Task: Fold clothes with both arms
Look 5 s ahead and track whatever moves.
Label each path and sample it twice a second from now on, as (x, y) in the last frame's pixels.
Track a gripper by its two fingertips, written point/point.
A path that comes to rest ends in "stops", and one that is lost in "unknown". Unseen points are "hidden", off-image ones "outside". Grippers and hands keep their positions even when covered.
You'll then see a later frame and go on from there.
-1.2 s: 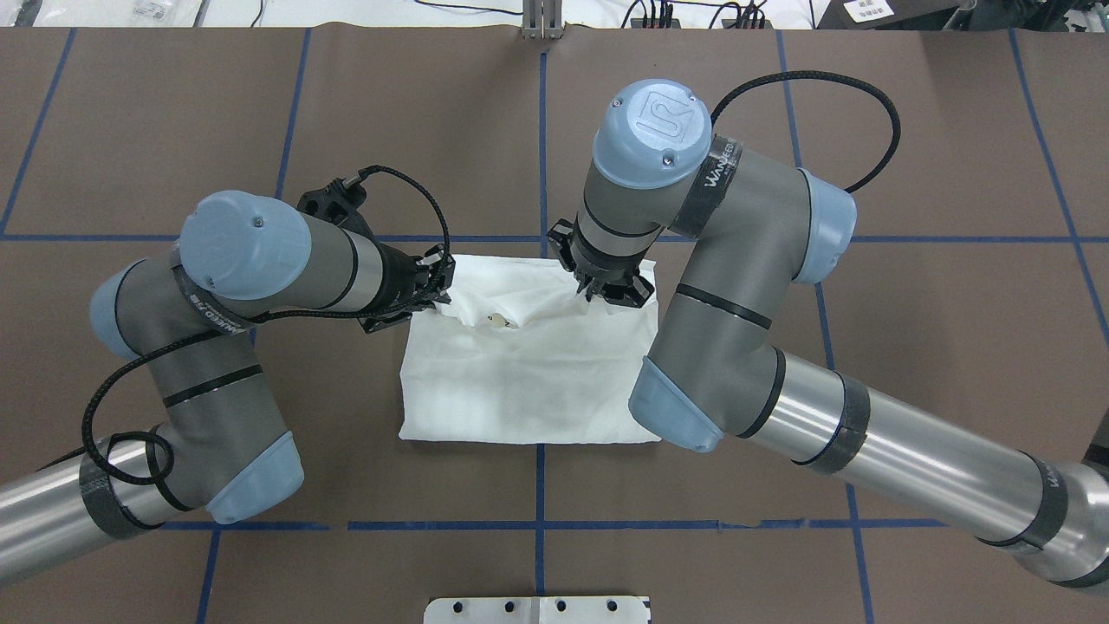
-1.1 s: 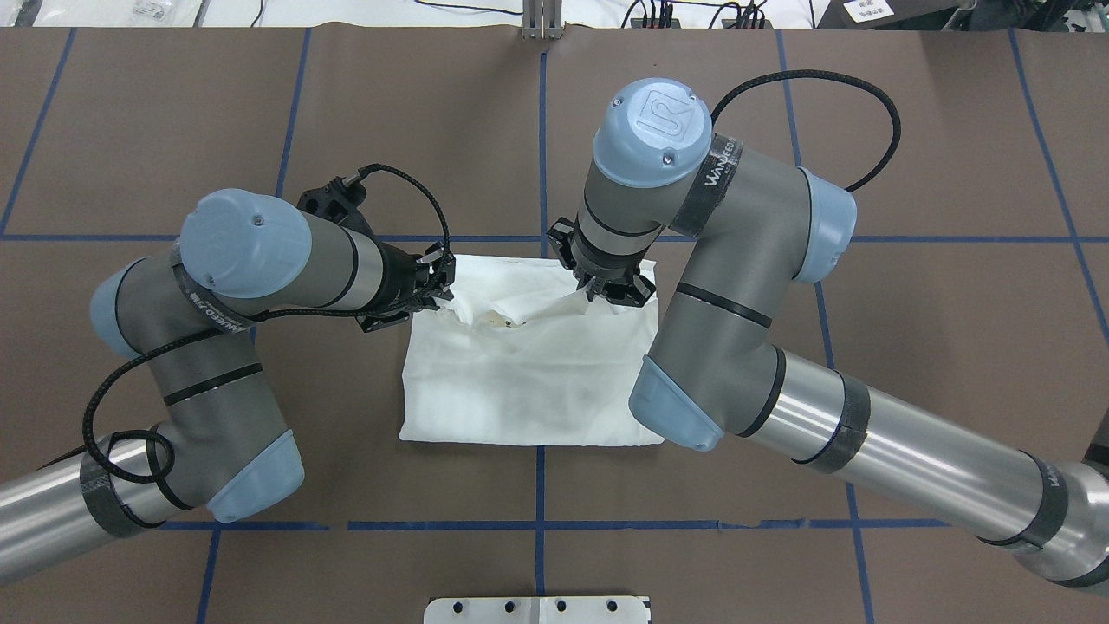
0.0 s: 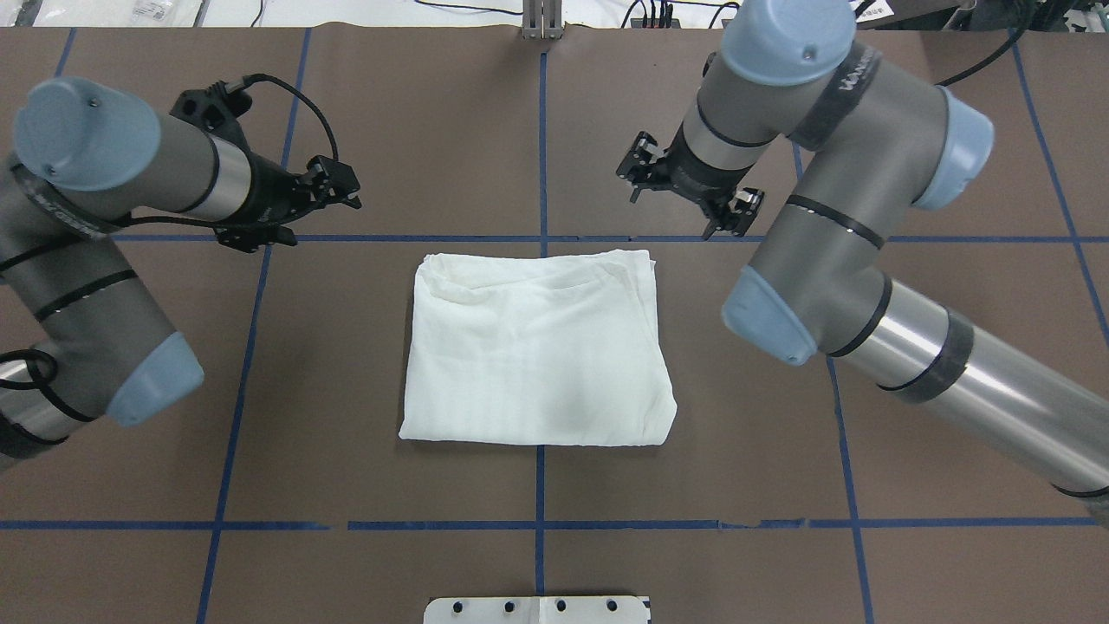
robot's left gripper: (295, 235)/(354, 202) (95, 164)/(164, 152) outside outside outside outside outside outside stops
robot's right gripper: (638, 199)/(703, 233) (841, 133)/(915, 142) (1063, 148)/outside outside outside outside outside outside outside outside outside

